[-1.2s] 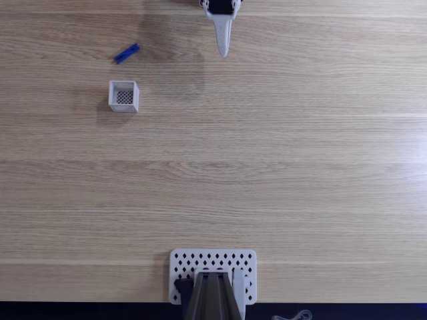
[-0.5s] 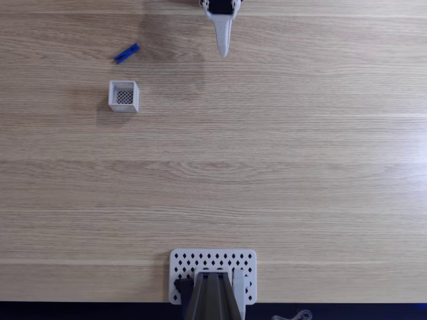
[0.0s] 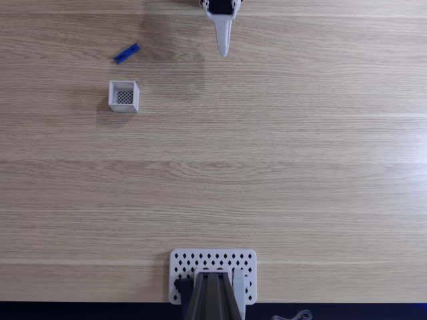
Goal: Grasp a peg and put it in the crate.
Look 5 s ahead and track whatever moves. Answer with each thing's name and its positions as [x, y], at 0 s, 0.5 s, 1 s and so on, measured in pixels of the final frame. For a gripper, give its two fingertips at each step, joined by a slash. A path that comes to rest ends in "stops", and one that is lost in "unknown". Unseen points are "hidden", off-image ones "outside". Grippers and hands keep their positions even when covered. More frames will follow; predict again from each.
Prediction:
blue clothes peg: [127, 53] [127, 53] [127, 53] [127, 53] [127, 53] [127, 53] [126, 53] [114, 55] [94, 58] [109, 76] [113, 88]
gripper: [227, 49]/[227, 49] [227, 49]/[227, 49] [222, 55]/[222, 55] [154, 59]/[154, 59] [115, 53]/[115, 53] [121, 54]/[129, 62] [126, 53]/[134, 60] [127, 51]/[129, 53] [100, 58]/[102, 61] [117, 76]/[119, 77] [119, 88]/[121, 89]

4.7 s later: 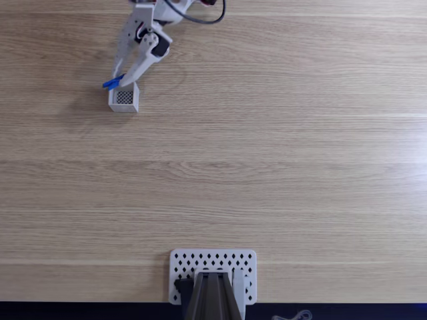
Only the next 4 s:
blue clothes peg: [113, 82] [112, 91] [117, 98] [121, 99] stops
gripper: [121, 82]/[123, 83] [119, 91]/[121, 92] [119, 94]/[124, 98] [118, 93]/[119, 93] [162, 74]/[162, 74] [225, 60]/[225, 60] [229, 54]/[229, 54] [225, 49]/[225, 49] [225, 49]/[225, 49]

